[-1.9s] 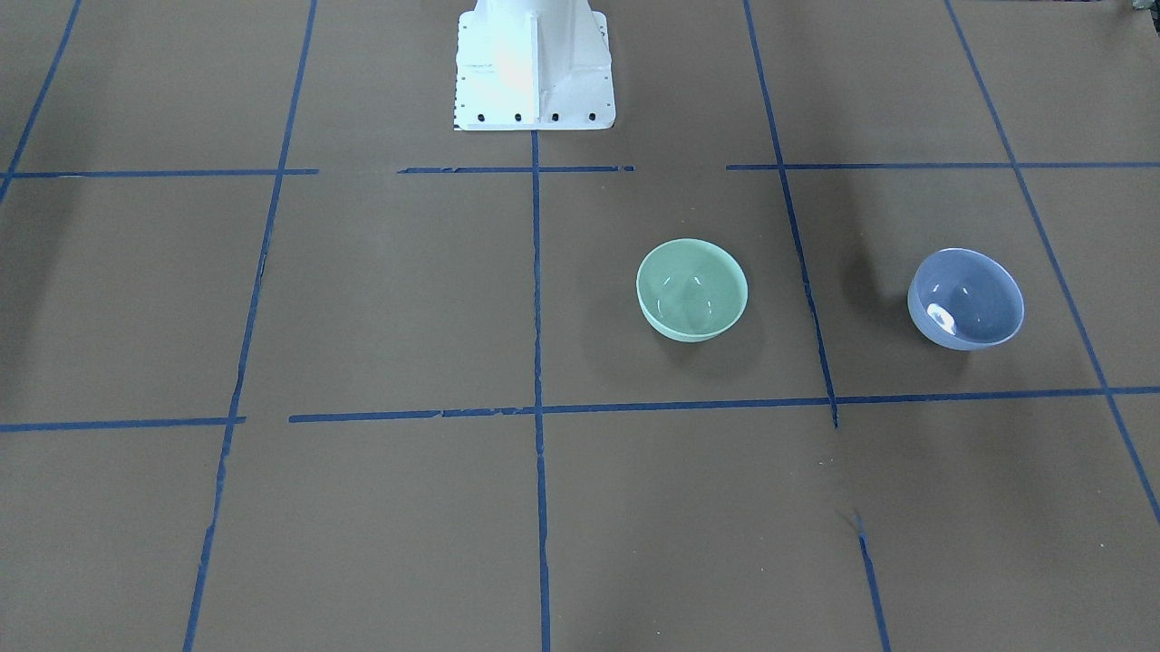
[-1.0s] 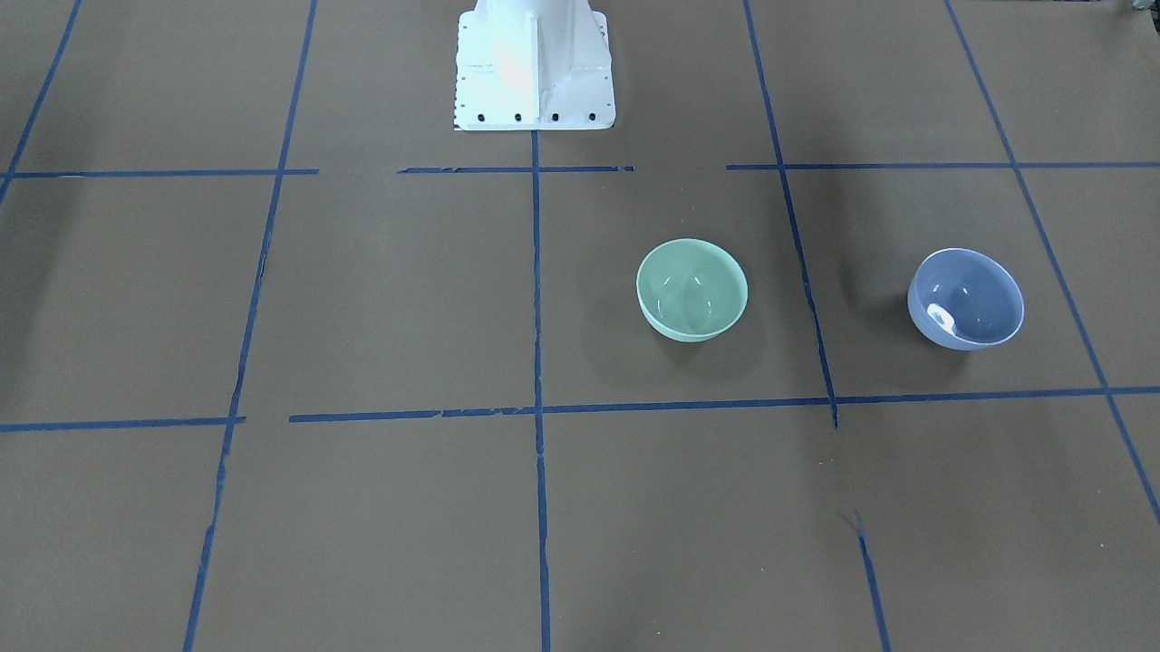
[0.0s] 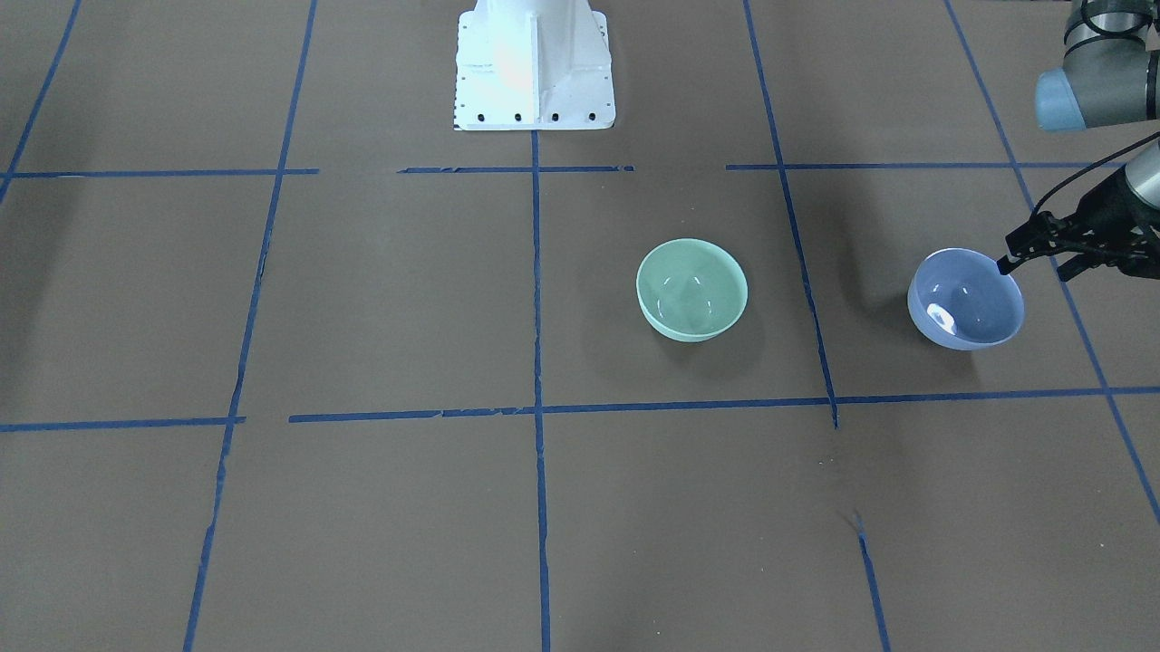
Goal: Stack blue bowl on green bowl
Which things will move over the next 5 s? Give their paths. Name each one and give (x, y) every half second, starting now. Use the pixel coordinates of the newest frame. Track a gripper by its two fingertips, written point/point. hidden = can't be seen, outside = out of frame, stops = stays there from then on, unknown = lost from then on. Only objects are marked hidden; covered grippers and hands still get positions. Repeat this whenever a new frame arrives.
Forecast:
blue bowl: (964, 301) (964, 301) (964, 301) (967, 291) (980, 251) (994, 211) (916, 195) (807, 188) (722, 224) (694, 247) (693, 257)
robot's left gripper: (1056, 275)/(1000, 268) (1042, 295)/(986, 288) (1017, 298)/(970, 291) (993, 294)/(984, 292) (1003, 273)/(1000, 272) (1026, 229)/(1023, 229) (1037, 174)/(1033, 174) (857, 185)/(854, 185) (759, 229)/(757, 229) (731, 246)/(728, 246) (734, 254)/(731, 254)

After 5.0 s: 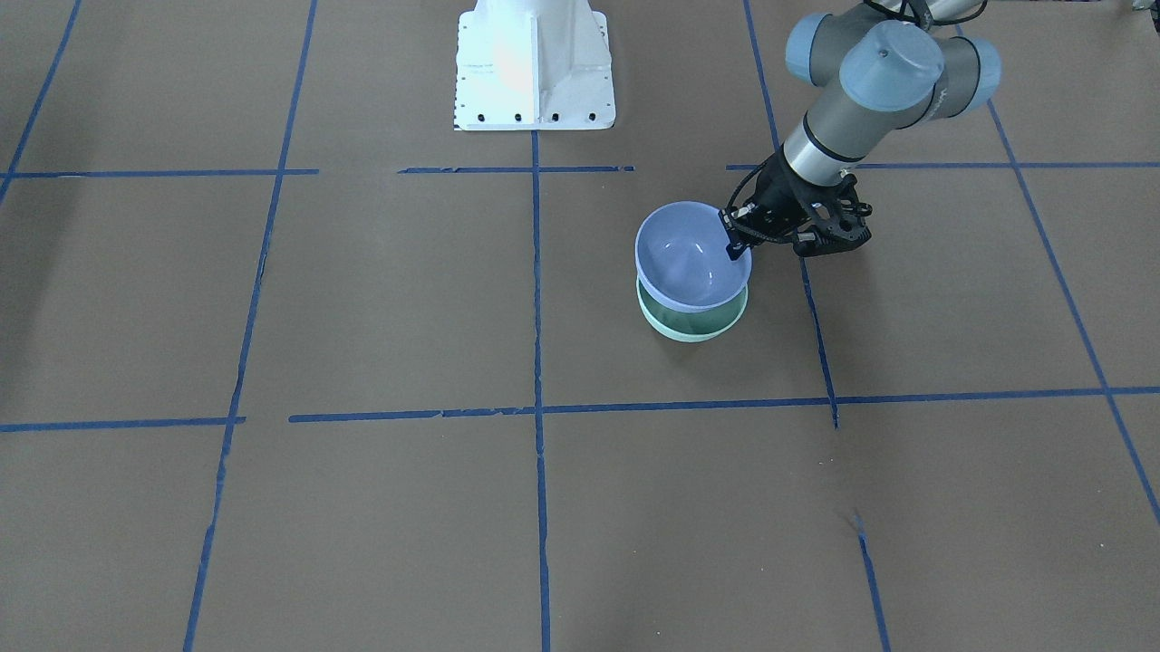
blue bowl: (692, 257) (697, 260) (696, 273) (694, 284) stops
robot's left gripper: (733, 254)/(730, 254) (738, 258)/(736, 258) (747, 266)/(744, 266) (762, 267)/(728, 270) (801, 271)/(742, 268) (948, 315)/(875, 301) outside/(1081, 310) outside outside outside outside

